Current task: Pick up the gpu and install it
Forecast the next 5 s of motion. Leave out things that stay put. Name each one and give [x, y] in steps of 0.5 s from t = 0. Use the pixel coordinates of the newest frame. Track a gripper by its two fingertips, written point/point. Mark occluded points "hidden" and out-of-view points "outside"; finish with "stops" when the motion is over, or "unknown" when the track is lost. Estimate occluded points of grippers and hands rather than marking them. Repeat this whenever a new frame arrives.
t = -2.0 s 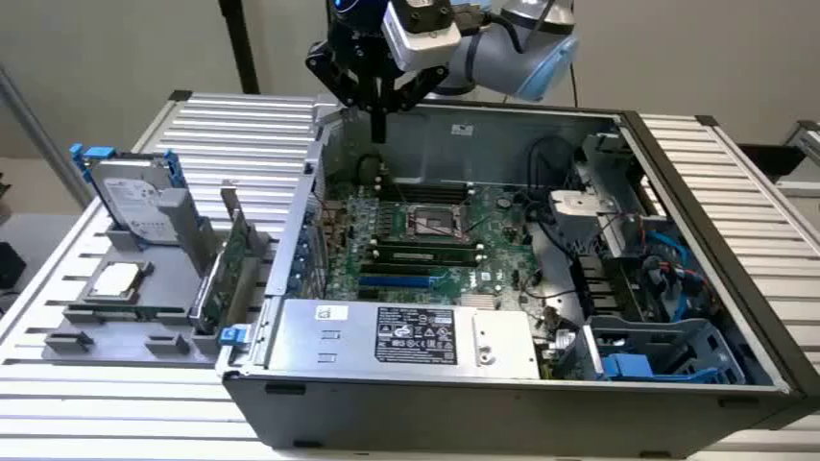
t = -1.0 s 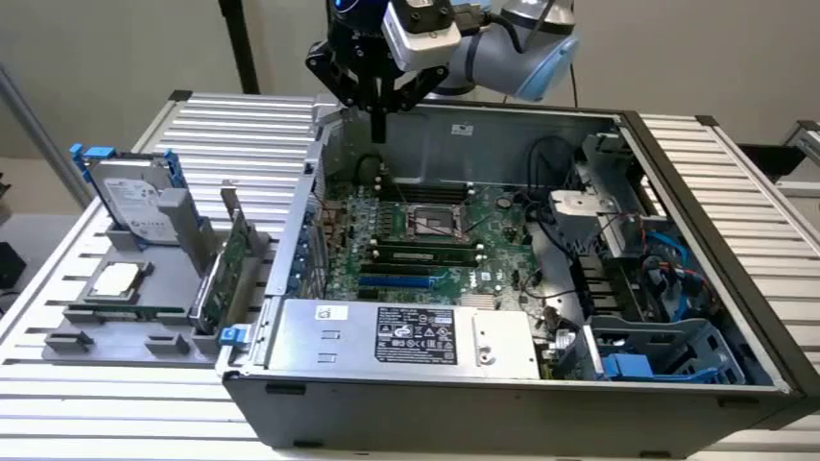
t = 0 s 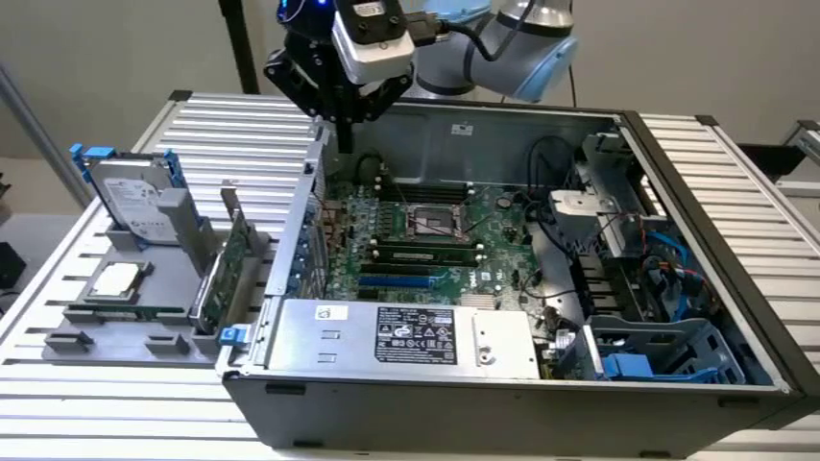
gripper: [349, 150]/[349, 150] [326, 153]/[326, 153] [302, 155]/[302, 155] [279, 158]/[279, 158] [257, 163]/[257, 163] [235, 167]/[235, 167] [213, 173]/[213, 173] [193, 178]/[193, 178] stops

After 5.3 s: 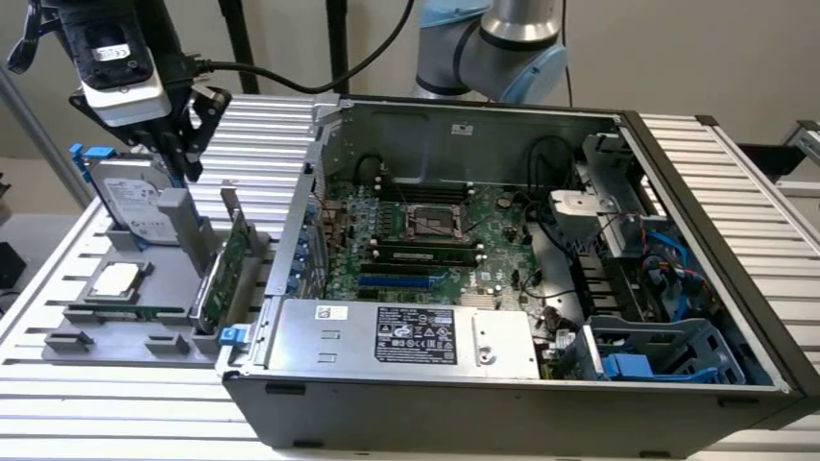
gripper: [229, 172]/[145, 168] [229, 172]/[145, 168] [230, 179]/[146, 174] [229, 186]/[146, 182] [228, 194]/[145, 190] [230, 203]/[147, 199] [232, 211]/[150, 207] [234, 218]/[153, 214] [236, 225]/[156, 221] [238, 231]/[159, 227] [239, 237]/[162, 233]

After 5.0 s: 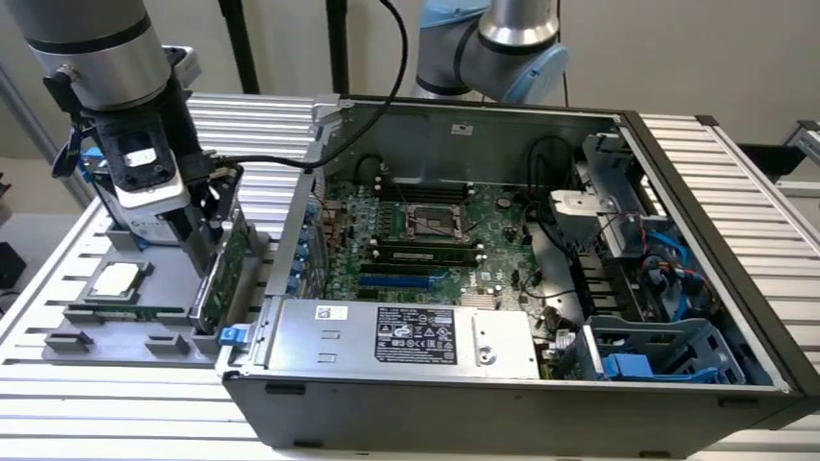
gripper: [239, 237]/[162, 233] [241, 243]/[165, 239] [243, 248]/[167, 245] [245, 254]/[171, 250] [250, 263]/[177, 260] [253, 266]/[181, 263] [253, 265]/[182, 261] [253, 266]/[182, 262] [253, 266]/[182, 262] [221, 271]/[221, 271] [221, 271]/[221, 271]

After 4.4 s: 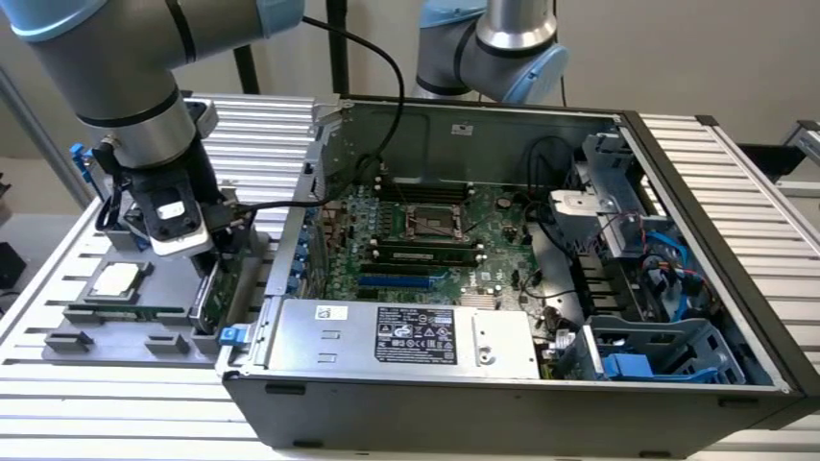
green graphics card: [223, 270] [222, 270] [222, 270] [222, 270] [222, 270] [222, 270] [222, 270] [221, 269] [217, 263] [212, 257] [208, 251]
gripper: [221, 271]/[221, 271] [221, 271]/[221, 271] [221, 271]/[221, 271] [221, 271]/[221, 271] [221, 271]/[221, 271] [221, 271]/[221, 271] [220, 271]/[220, 271] [220, 271]/[220, 271] [219, 267]/[219, 267] [214, 256]/[214, 256] [208, 243]/[208, 243]

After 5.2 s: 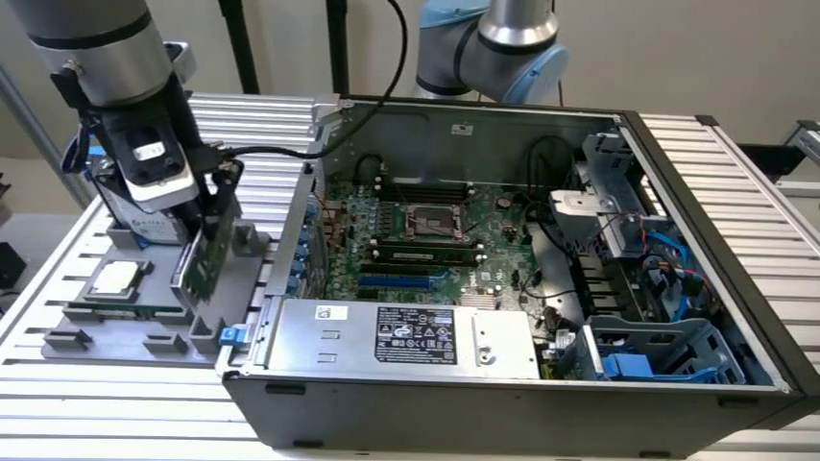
green graphics card: [206, 248] [201, 236] [195, 223] [194, 211] [200, 199] [210, 187] [230, 176] [254, 172] [278, 171] [302, 174] [329, 179]
gripper: [206, 238]/[206, 238] [199, 223]/[199, 223] [193, 209]/[193, 209] [192, 195]/[192, 195] [198, 181]/[198, 181] [212, 164]/[212, 164] [230, 147]/[230, 147] [256, 144]/[256, 144] [283, 144]/[283, 144] [311, 144]/[311, 144] [338, 147]/[338, 147]

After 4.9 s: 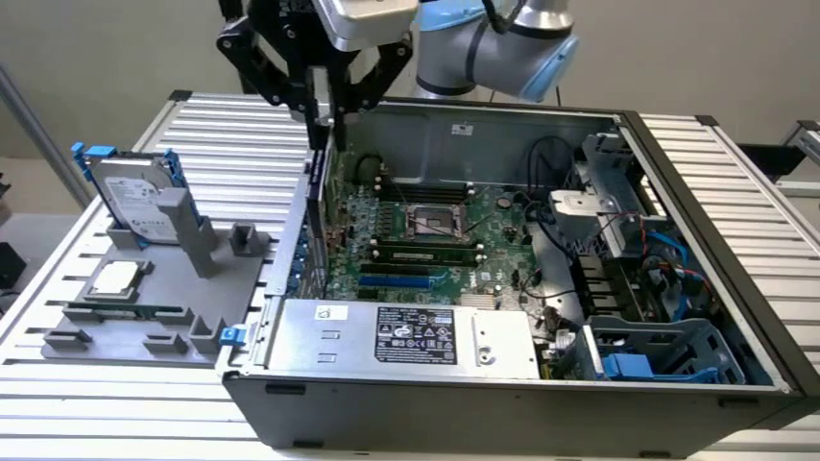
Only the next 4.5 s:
green graphics card: [323, 178] [352, 183] [381, 187] [405, 192] [432, 195] [447, 196] stops
gripper: [332, 146]/[332, 146] [360, 152]/[360, 152] [386, 160]/[386, 160] [411, 165]/[411, 165] [434, 167]/[434, 167] [452, 170]/[452, 170] stops

